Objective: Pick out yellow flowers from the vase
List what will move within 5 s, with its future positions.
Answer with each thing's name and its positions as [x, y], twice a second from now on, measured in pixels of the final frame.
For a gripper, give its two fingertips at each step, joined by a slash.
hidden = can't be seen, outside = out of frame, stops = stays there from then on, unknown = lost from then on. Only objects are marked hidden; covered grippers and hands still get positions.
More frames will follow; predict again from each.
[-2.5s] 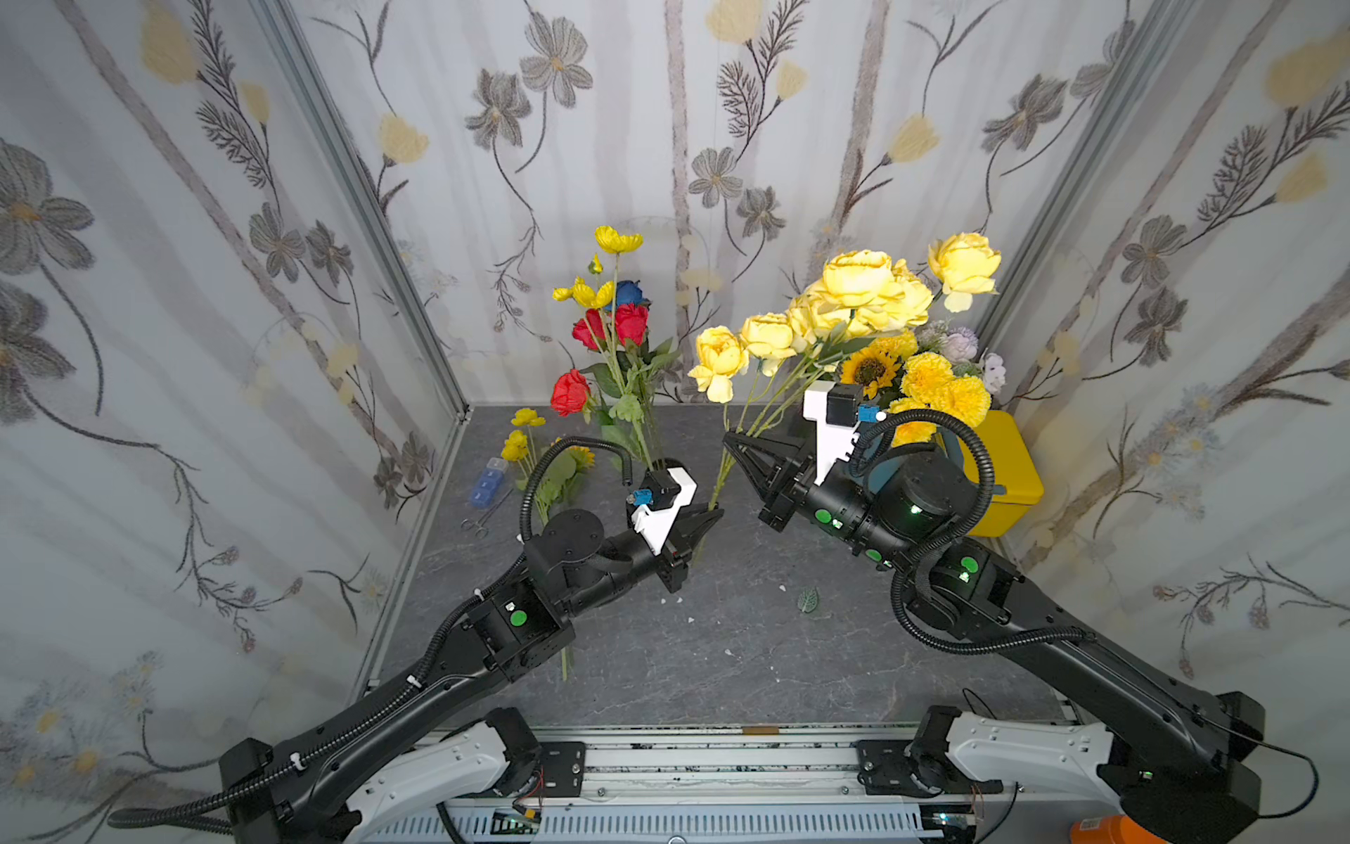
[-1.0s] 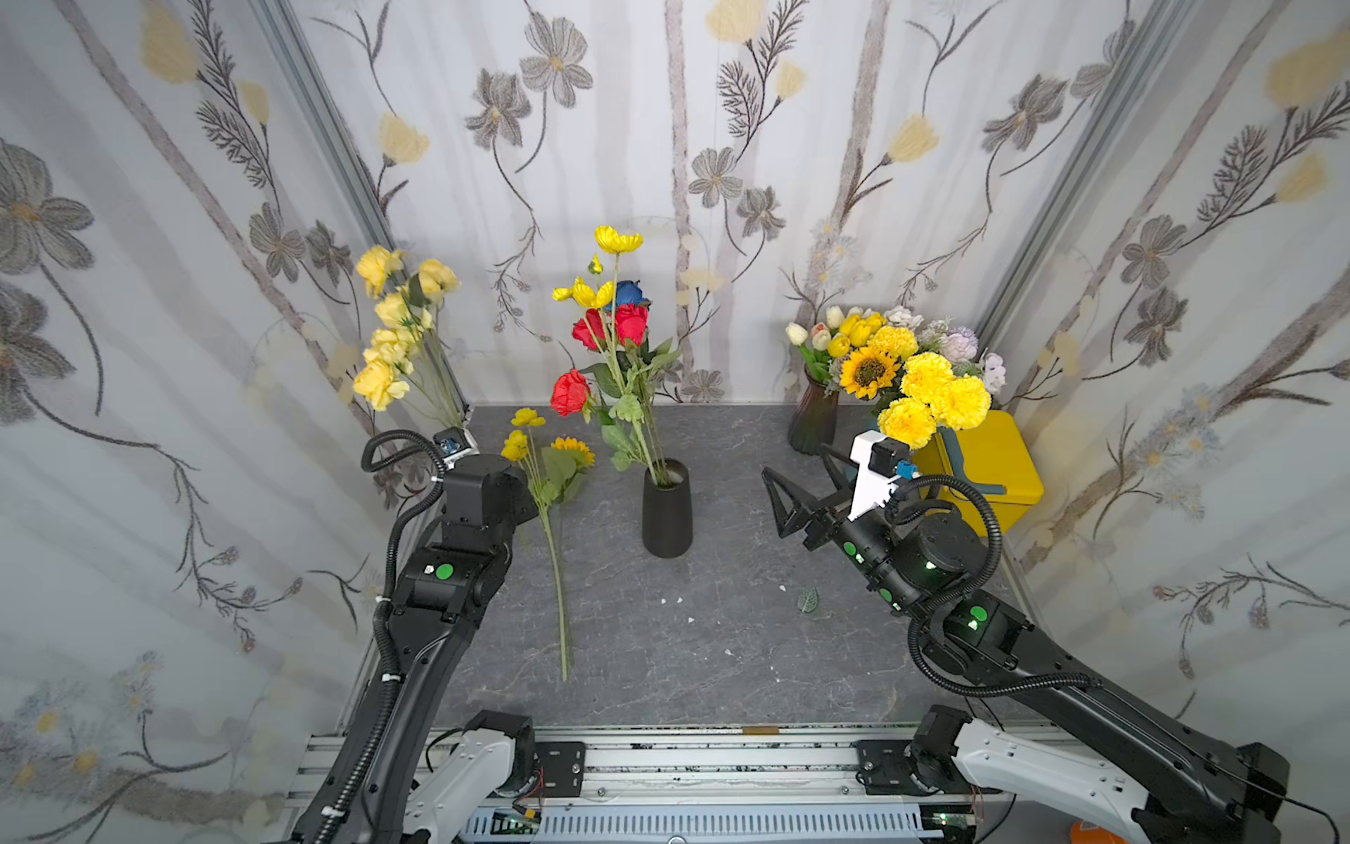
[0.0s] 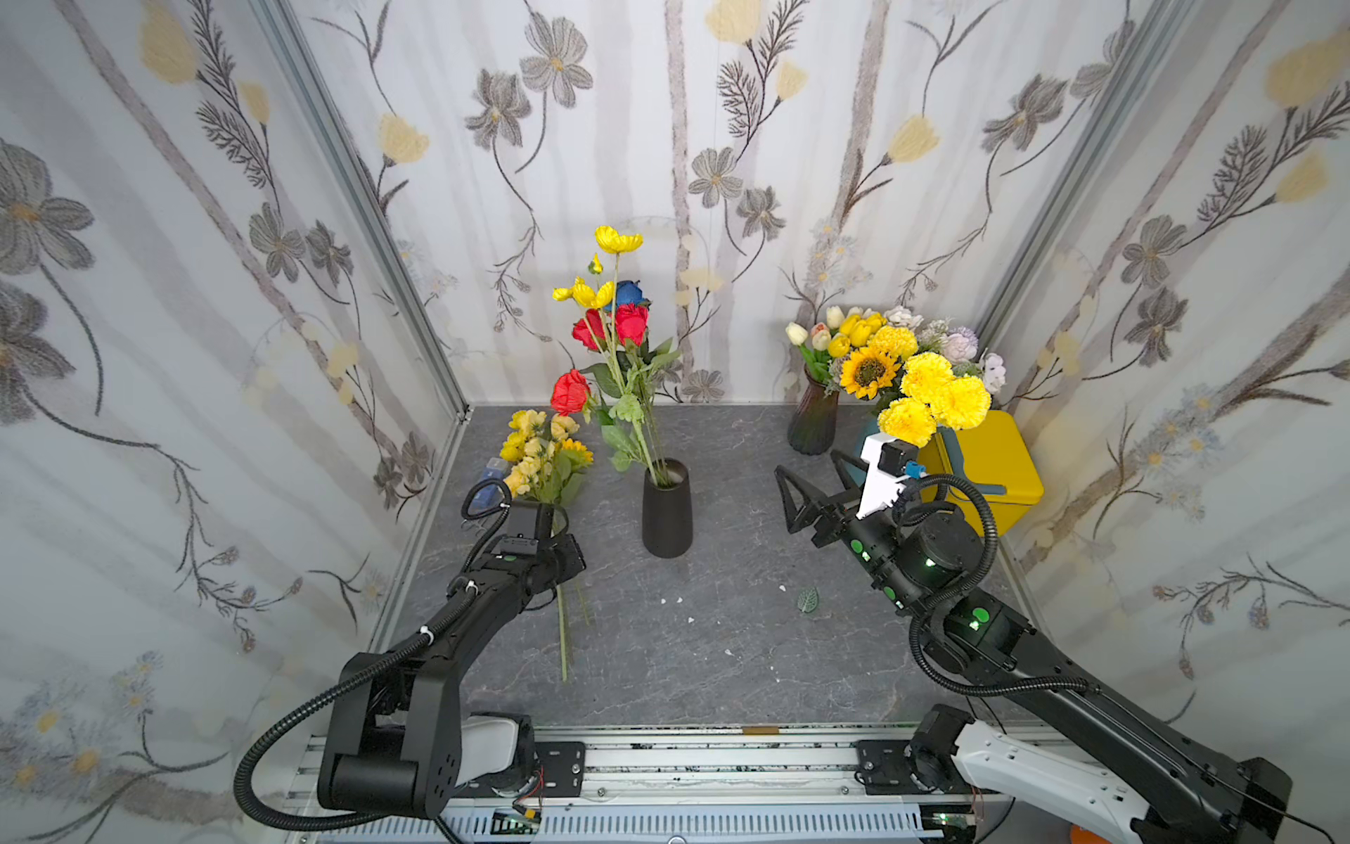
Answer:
yellow poppy stem: [616, 350] [616, 350] [616, 350] [616, 350] [616, 350] [616, 350] [618, 349] [628, 342] [621, 324] [638, 289] [706, 257]
left gripper: [557, 532]/[565, 532] [530, 520]/[560, 517] [485, 477]/[517, 466] [487, 514]/[518, 497] [490, 517]/[522, 498] [492, 517]/[523, 498] [492, 517]/[523, 498] [492, 517]/[523, 498] [493, 517]/[525, 498] [509, 509]/[543, 496] [556, 496]/[592, 488]
right gripper: [776, 468]/[831, 452] [768, 461]/[822, 446] [719, 439]/[766, 422] [649, 445]/[681, 428] [636, 441]/[662, 426] [637, 441]/[659, 427] [638, 443]/[651, 433] [641, 440]/[647, 434] [637, 435]/[644, 429] [643, 413]/[649, 407] [675, 394]/[683, 388]

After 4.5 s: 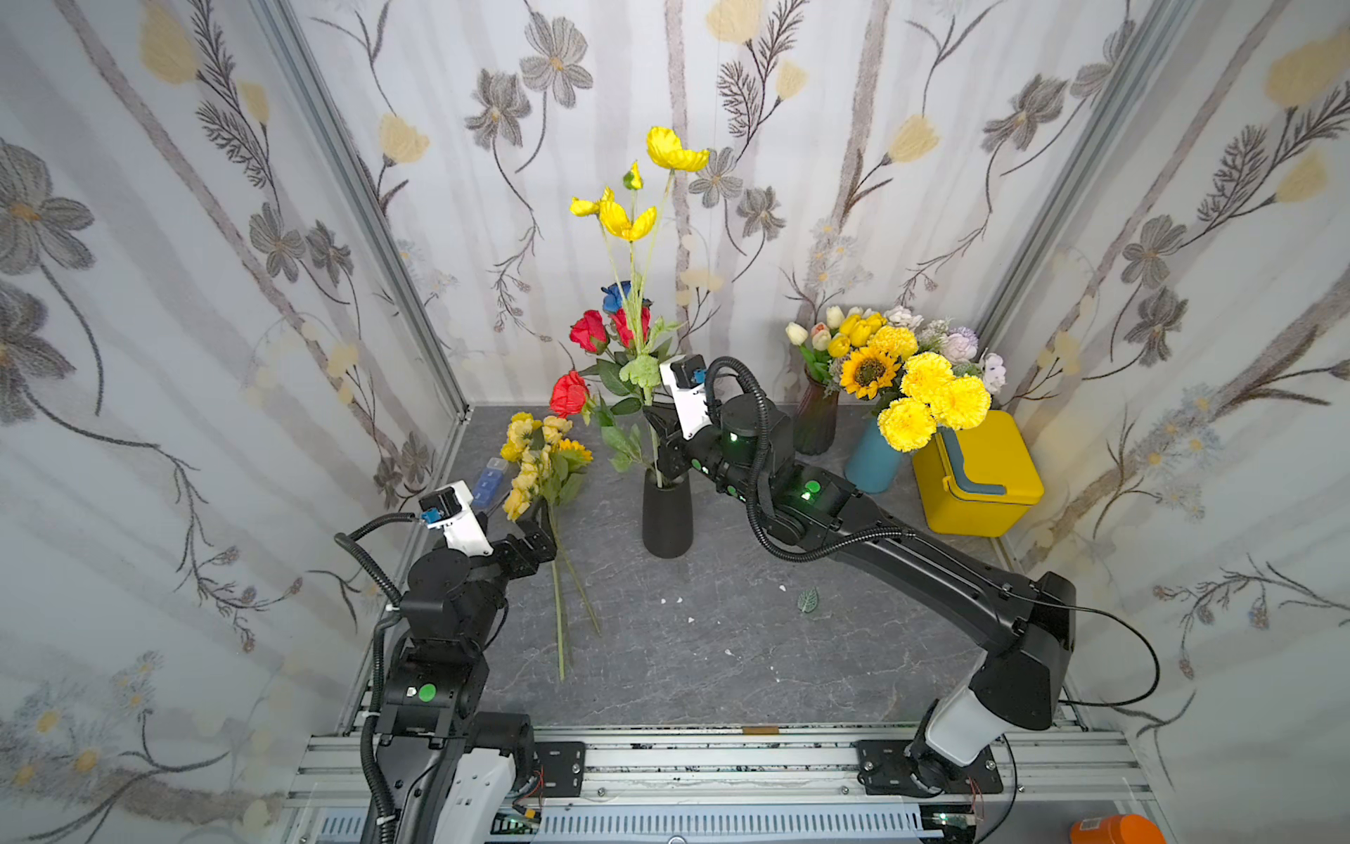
yellow poppy stem: [639, 287] [710, 255] [754, 246] [756, 270] [758, 294] [668, 308] [441, 308] [529, 468] [550, 516] stops
left gripper: [510, 509]/[544, 496] [559, 495]/[596, 488] [606, 489]/[640, 486] [648, 492]/[673, 494] [691, 496]/[706, 502] [665, 492]/[673, 498] [534, 477]/[542, 477] [561, 532]/[570, 532] [570, 553]/[583, 552] [552, 538]/[582, 533] [540, 512]/[573, 506]
right gripper: [643, 411]/[650, 405] [678, 393]/[685, 387] [702, 391]/[713, 383] [713, 414]/[729, 403] [723, 438]/[745, 423] [738, 455]/[773, 435] [759, 464]/[816, 437] [766, 466]/[823, 443] [764, 465]/[821, 441] [759, 473]/[813, 449] [721, 507]/[772, 487]

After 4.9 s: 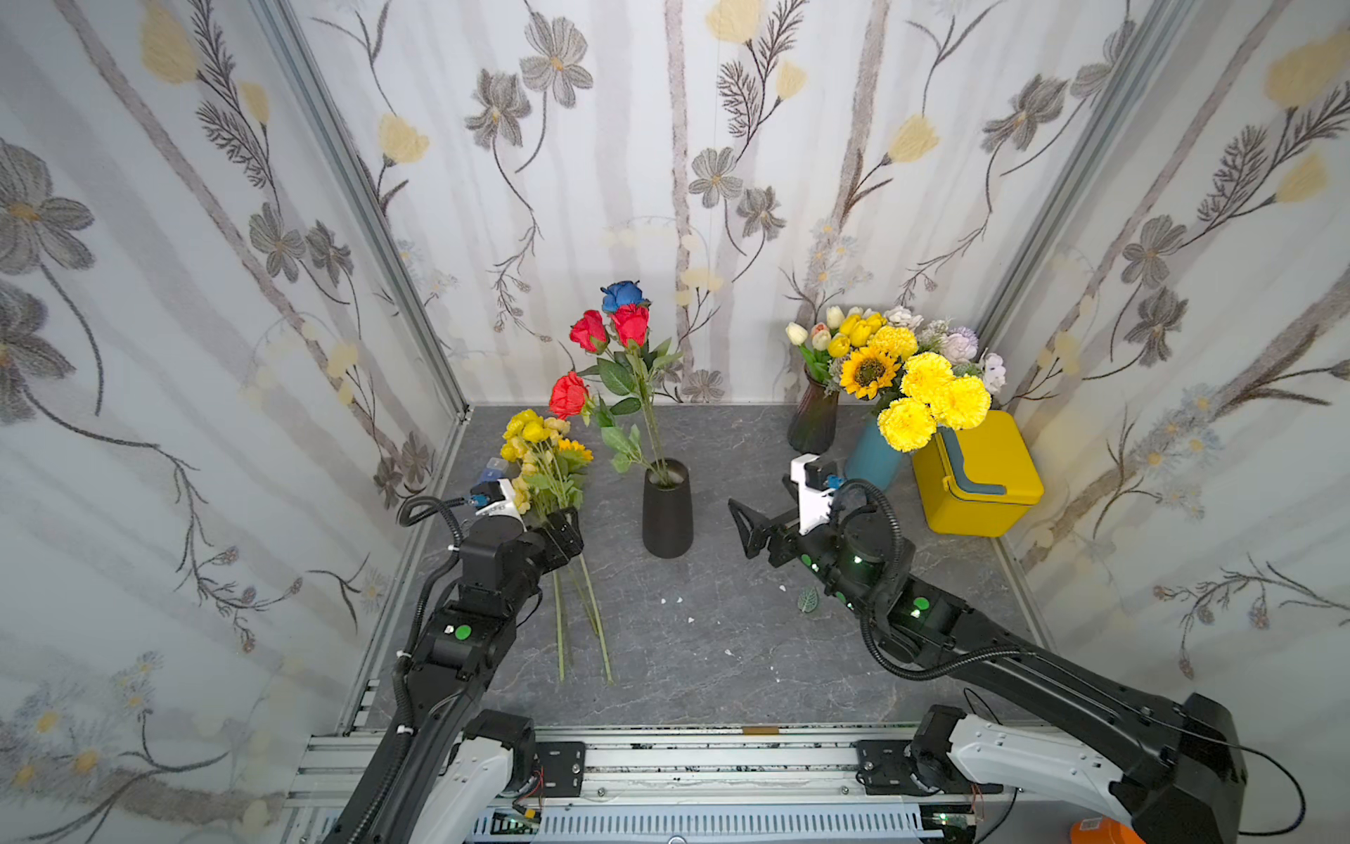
left gripper: [540, 513]/[574, 506] [538, 511]/[572, 502] [538, 513]/[572, 504] [538, 513]/[572, 504] [538, 513]/[572, 504] [538, 513]/[572, 504] [550, 510]/[583, 504] [572, 498]/[604, 498] [609, 472]/[636, 482] [639, 449]/[669, 464] [652, 449]/[681, 462]
right gripper: [730, 500]/[783, 479] [688, 536]/[728, 519] [669, 541]/[699, 514] [661, 533]/[690, 507] [659, 527]/[687, 504] [656, 521]/[683, 500] [661, 524]/[687, 501] stops

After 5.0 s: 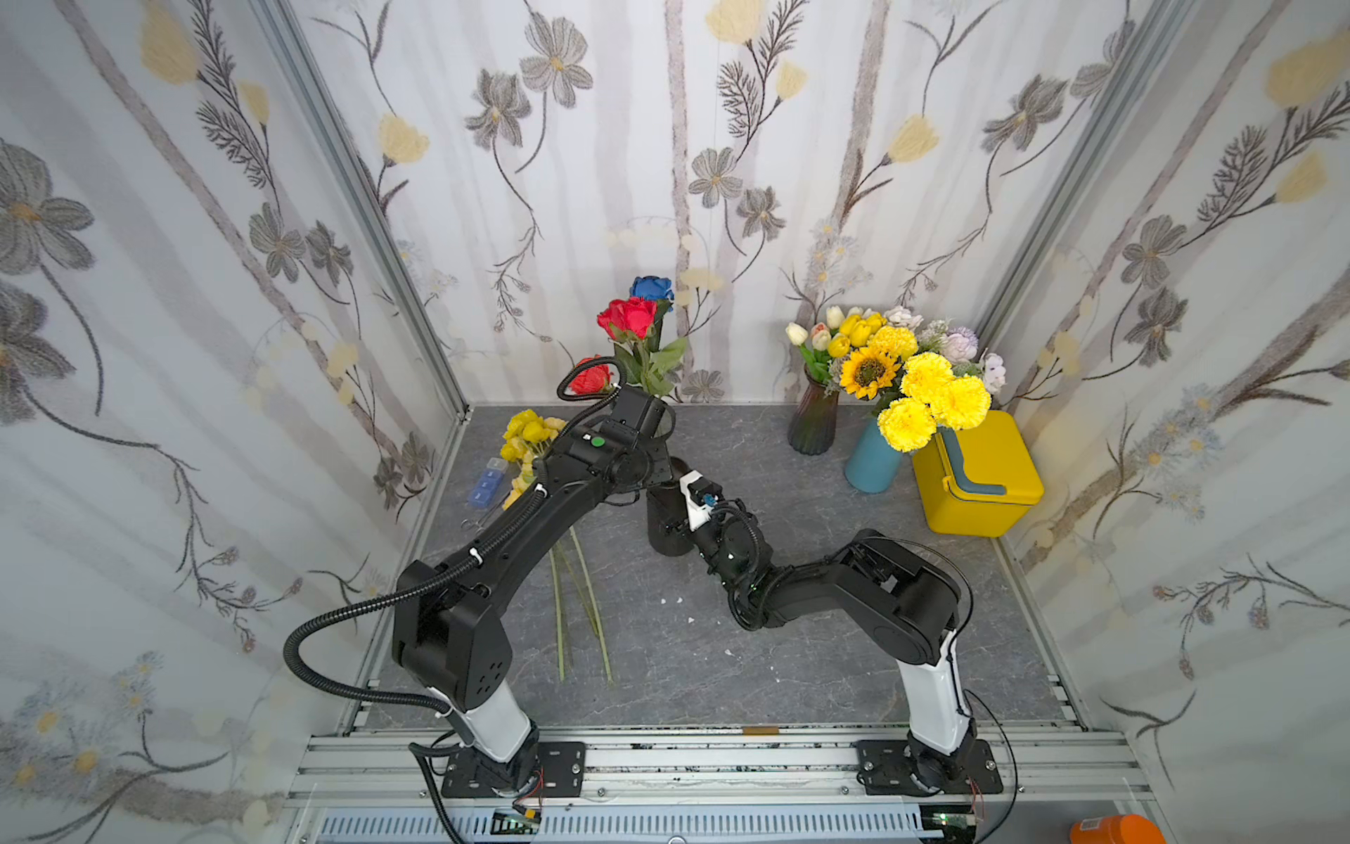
black vase: [669, 506] [671, 504] [671, 504] [666, 498] [640, 469] [621, 455] [613, 463] [613, 461] [612, 455] [618, 468] [622, 466]
red and blue roses: [639, 371] [648, 369] [656, 370] [654, 366] [610, 340] [583, 329] [581, 338] [583, 338] [583, 334] [599, 340] [614, 335]
left gripper: [652, 449]/[681, 462] [656, 454]/[686, 462] [661, 456]/[679, 462] [656, 454]/[671, 458] [624, 435]/[639, 440] [602, 426]/[617, 430] [594, 430]/[609, 434] [594, 429]/[609, 433] [593, 425]/[608, 429] [601, 426]/[620, 430] [601, 409]/[633, 416]
right gripper: [667, 530]/[690, 504] [669, 527]/[692, 502] [667, 527]/[692, 501] [660, 522]/[698, 493] [671, 504]/[718, 476] [667, 496]/[715, 466] [642, 503]/[676, 464] [618, 487]/[647, 454] [610, 475]/[640, 445] [618, 477]/[643, 449] [622, 468]/[648, 443]

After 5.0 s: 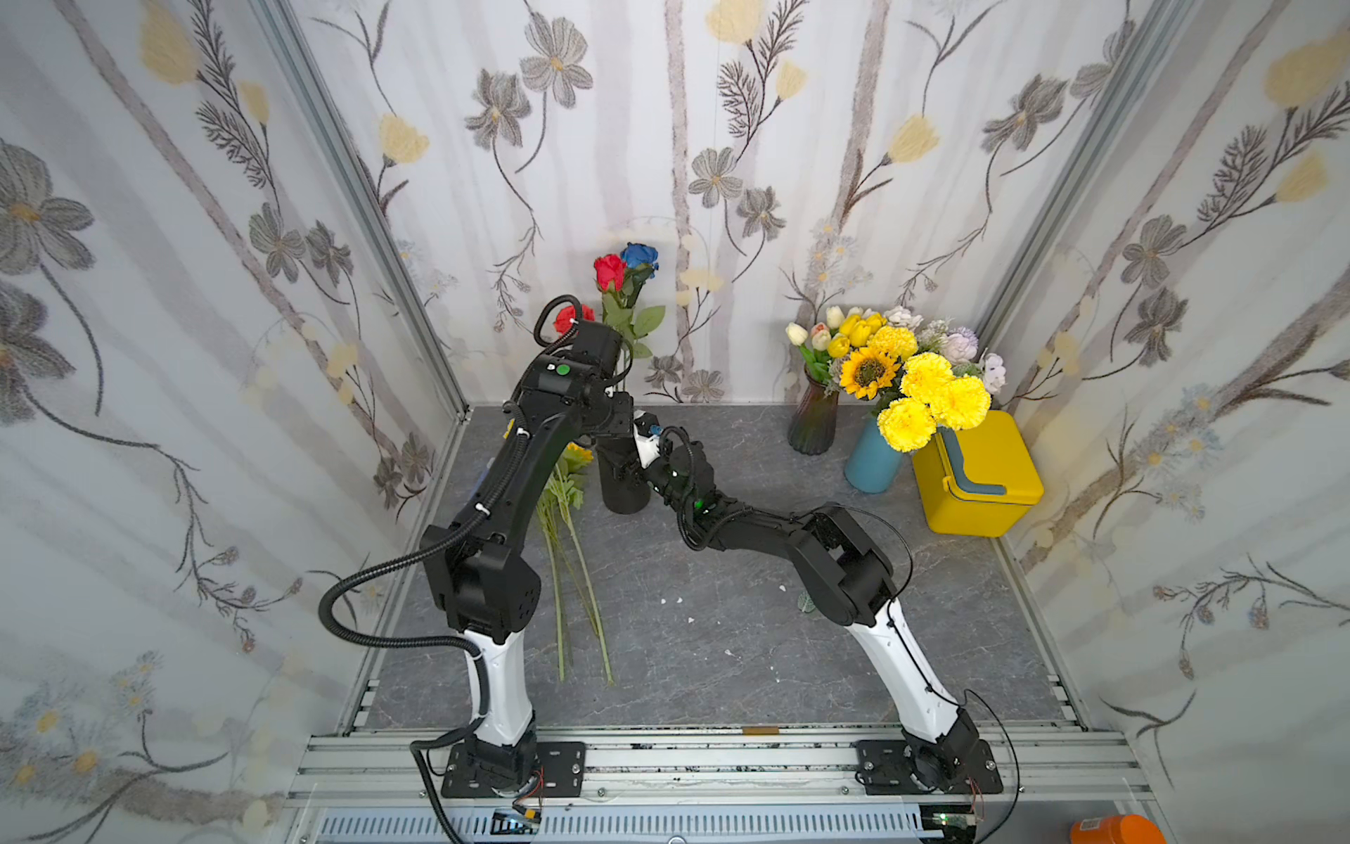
left gripper: [601, 409]/[633, 416] [551, 409]/[580, 411] [550, 407]/[579, 406] [549, 404]/[578, 401] [542, 404]/[571, 400] [541, 409]/[570, 407] [539, 438]/[569, 434] [542, 479]/[573, 473] [539, 479]/[571, 473] [580, 466]/[610, 463] [685, 435]/[712, 439]
right gripper: [622, 468]/[648, 443] [620, 449]/[643, 426] [623, 452]/[646, 428] [625, 455]/[649, 430] [627, 457]/[651, 431] [630, 464]/[656, 434] [660, 485]/[693, 452] [744, 485]/[792, 464] [825, 480]/[872, 466] [841, 469]/[889, 459] [835, 481]/[881, 472]

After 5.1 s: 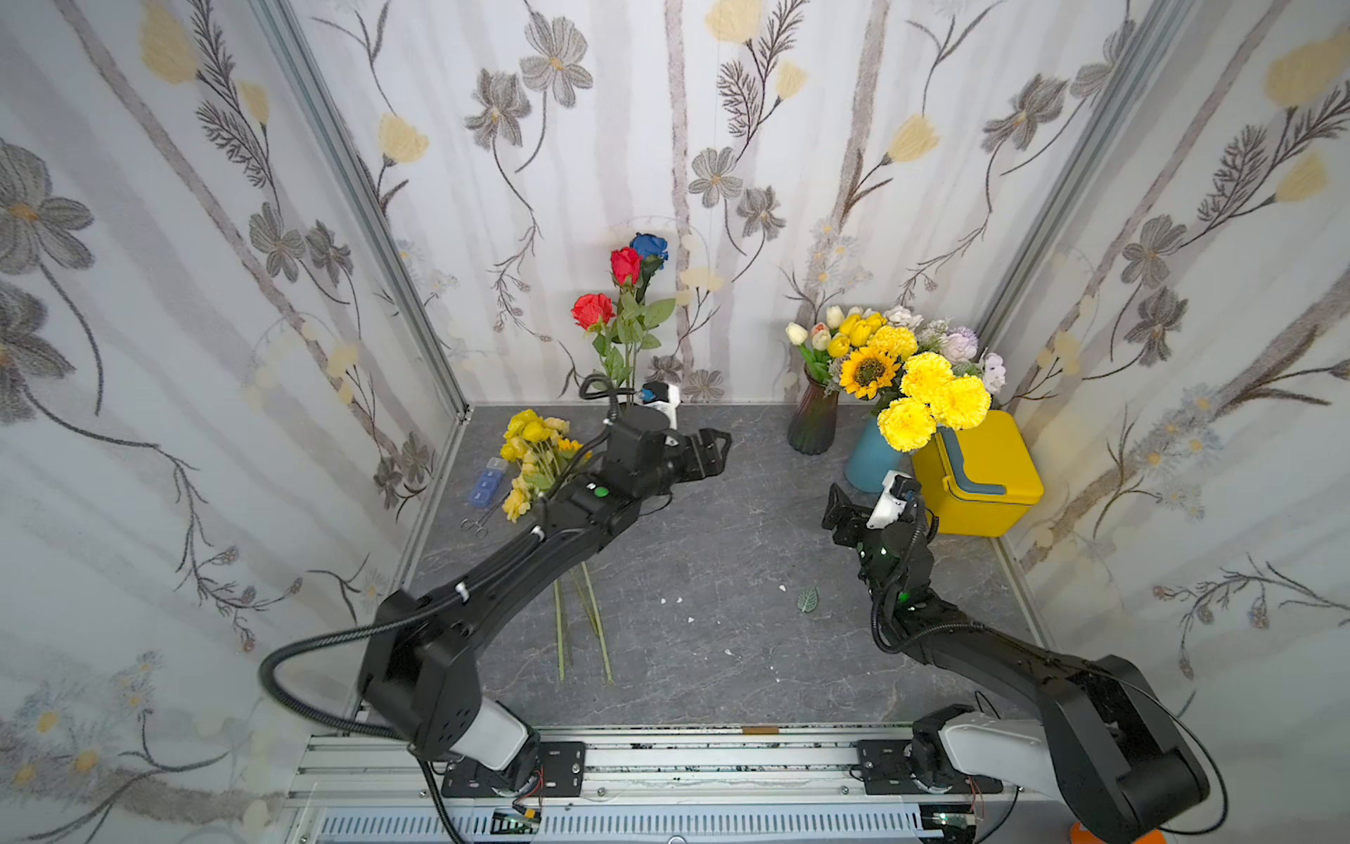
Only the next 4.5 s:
yellow carnation bunch: [930, 405] [930, 405] [930, 405] [930, 405] [930, 405] [930, 405] [930, 402] [930, 394] [938, 385] [943, 372]
left gripper: [707, 428]/[732, 435] [795, 376]/[816, 388] [787, 371]/[812, 380] [778, 384]/[803, 395] [748, 411]/[773, 422] [716, 426]/[744, 430] [707, 430]/[734, 432] [701, 434]/[729, 436] [697, 437]/[724, 439] [691, 440]/[719, 442]
right gripper: [833, 483]/[880, 475] [867, 511]/[915, 525] [856, 532]/[905, 544] [880, 499]/[921, 510] [906, 463]/[934, 464] [901, 453]/[923, 446] [903, 447]/[917, 442] [910, 437]/[919, 432] [917, 423]/[926, 419] [918, 409]/[927, 405]

